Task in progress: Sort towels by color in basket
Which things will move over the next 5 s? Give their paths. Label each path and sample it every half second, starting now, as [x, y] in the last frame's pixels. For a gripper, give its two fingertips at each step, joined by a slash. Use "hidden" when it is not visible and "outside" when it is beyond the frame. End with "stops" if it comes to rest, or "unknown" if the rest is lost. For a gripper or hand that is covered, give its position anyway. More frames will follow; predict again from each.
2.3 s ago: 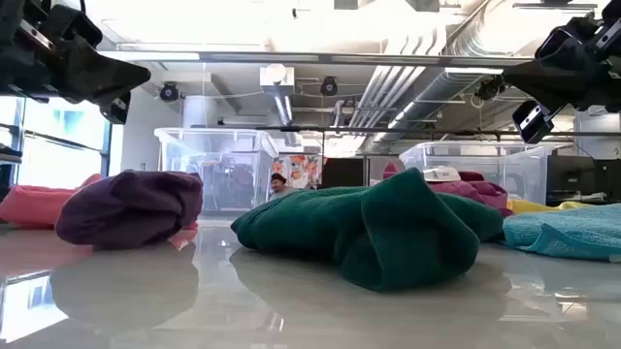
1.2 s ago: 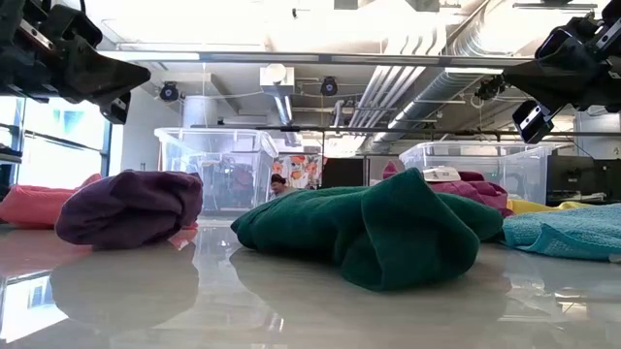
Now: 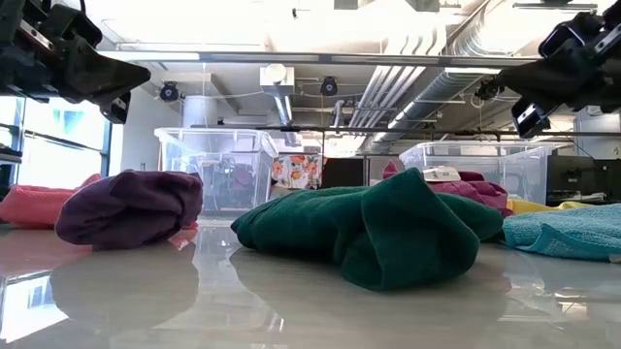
yellow towel: [546, 211] [546, 211] [546, 211] [546, 211] [546, 211] [546, 211] [546, 211] [544, 203] [532, 177] [514, 133] [496, 89]
robot's left gripper: [148, 76]/[148, 76] [148, 76]/[148, 76] [148, 76]/[148, 76] [149, 73]/[149, 73] [148, 71]/[148, 71] [149, 49]/[149, 49] [147, 27]/[147, 27] [146, 21]/[146, 21] stops
robot's right gripper: [497, 80]/[497, 80] [476, 100]/[476, 100] [470, 125]/[470, 125] [469, 92]/[469, 92] [491, 126]/[491, 129] [536, 207]/[535, 201] [544, 244]/[542, 240] [538, 228]/[538, 228] [488, 139]/[488, 139] [453, 8]/[454, 8] [476, 6]/[476, 6]

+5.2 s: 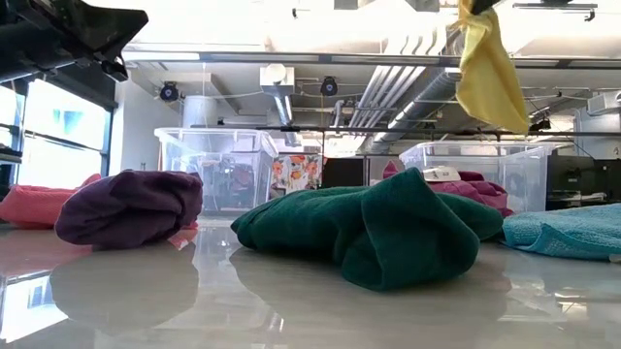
yellow towel: [489, 72] [482, 119] [475, 165] [468, 212] stops
light blue towel: [572, 232] [572, 232] [572, 232] [572, 232] [572, 232] [572, 232] [572, 232] [572, 232] [572, 232] [570, 234] [534, 190]
robot's left gripper: [147, 17]/[147, 17] [147, 18]/[147, 18] [147, 18]/[147, 18] [147, 18]/[147, 18] [148, 21]/[148, 21] [148, 23]/[148, 23] [151, 25]/[151, 25] [152, 30]/[152, 30] [154, 37]/[154, 37] [156, 42]/[156, 42] [156, 45]/[156, 45]
robot's right gripper: [473, 14]/[473, 14] [449, 59]/[449, 59] [458, 110]/[459, 110] [460, 117]/[467, 116] [458, 107]/[463, 108] [423, 63]/[424, 71] [418, 105]/[414, 109] [458, 107]/[443, 114] [603, 85]/[548, 112] outside/[619, 220] outside/[609, 266]

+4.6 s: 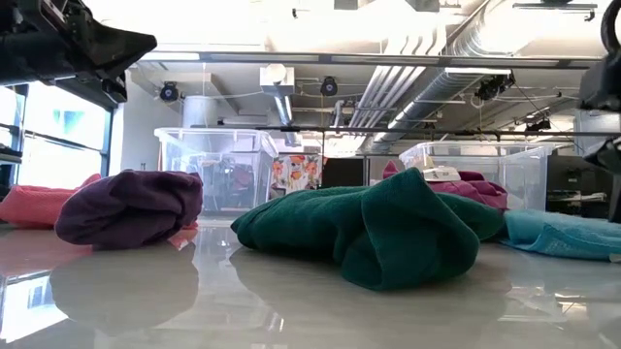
light blue towel: [570, 235] [520, 171] [467, 103] [418, 40] [426, 57] [434, 74] [450, 116] [472, 159] [481, 184] [480, 200] [479, 202]
magenta towel: [441, 201] [433, 201] [423, 202] [414, 203] stops
robot's right gripper: outside [608, 265]/[599, 263] [504, 91]/[502, 93] [433, 33]/[435, 33] [464, 19]/[465, 19] [465, 23]/[467, 22] [452, 110]/[453, 110] [460, 149]/[462, 147] [471, 147]/[477, 141] [434, 111]/[441, 109] [391, 105]/[391, 109]

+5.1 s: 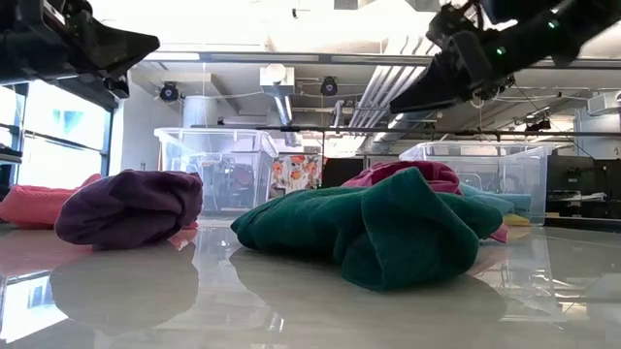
dark green towel: [375, 230] [375, 230] [375, 230] [375, 230] [375, 230] [393, 225] [396, 221] [330, 137] [258, 68] [233, 135] [220, 181]
robot's left gripper: [159, 42]/[159, 42] [162, 47]/[162, 47] outside [270, 75]/[263, 72] [303, 155]/[266, 143] [309, 249]/[265, 260] [303, 230]/[301, 231] [309, 8]/[309, 9] [215, 35]/[215, 36] [212, 86]/[215, 90] [209, 84]/[217, 93]
robot's right gripper: [391, 107]/[391, 111] [380, 131]/[380, 135] [370, 136]/[371, 141] [369, 134]/[371, 139] [369, 135]/[371, 140] [369, 137]/[373, 142] [370, 126]/[373, 131] [395, 55]/[395, 64] [396, 65]/[397, 74] stops

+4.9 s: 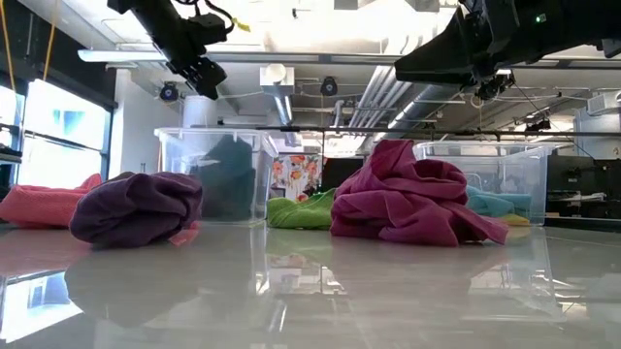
lime green towel: [318, 211] [318, 211] [318, 211] [318, 211] [318, 212] [318, 213] [349, 176] [410, 114] [461, 98] [472, 146] [472, 178]
robot's left gripper: [207, 85]/[215, 94] [255, 90]/[261, 85] [297, 70]/[297, 61] [308, 73]/[308, 69] [291, 88]/[298, 86] [282, 89]/[287, 86] [281, 90]/[286, 88] [282, 85]/[286, 84] stops
robot's right gripper: [397, 67]/[397, 75] [399, 79]/[400, 86] [399, 81]/[401, 87] [384, 84]/[387, 91] [339, 115]/[347, 125] [329, 213]/[338, 212] [333, 205]/[333, 205] [411, 61]/[412, 61] [457, 84]/[458, 84] [462, 121]/[466, 118] [457, 126]/[463, 124]

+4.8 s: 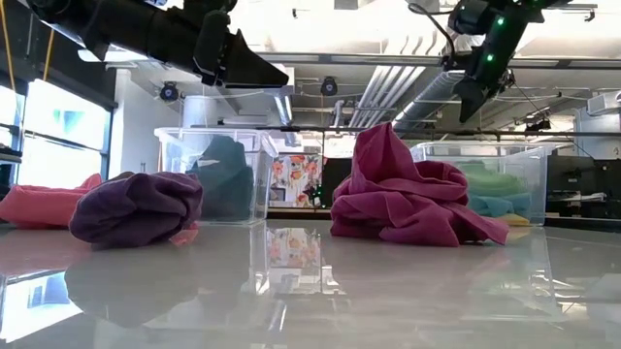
magenta towel: [410, 194] [410, 194] [410, 194] [389, 198] [368, 203] [347, 207] [322, 184] [310, 174] [305, 172] [271, 133] [219, 69]
dark purple towel: [138, 209] [138, 209] [138, 209] [138, 209] [138, 209] [138, 209] [138, 209] [132, 209] [123, 209] stops
robot's left gripper: [282, 83]/[286, 81] [283, 82]/[287, 79] [283, 81]/[287, 78] [285, 71]/[290, 67] [295, 84]/[295, 84] [300, 103]/[296, 112] [304, 135]/[297, 150] [315, 170]/[306, 192] [308, 183]/[308, 184] [269, 111]/[269, 111] [219, 67]/[221, 68]
robot's right gripper: [461, 121]/[467, 117] [462, 144]/[470, 143] [392, 106]/[396, 109] [395, 114]/[390, 119] [409, 232]/[406, 229] [341, 213]/[341, 213] [304, 143]/[304, 144] [304, 143]/[304, 144] [304, 123]/[305, 131] [340, 103]/[344, 106] [360, 117]/[365, 118]

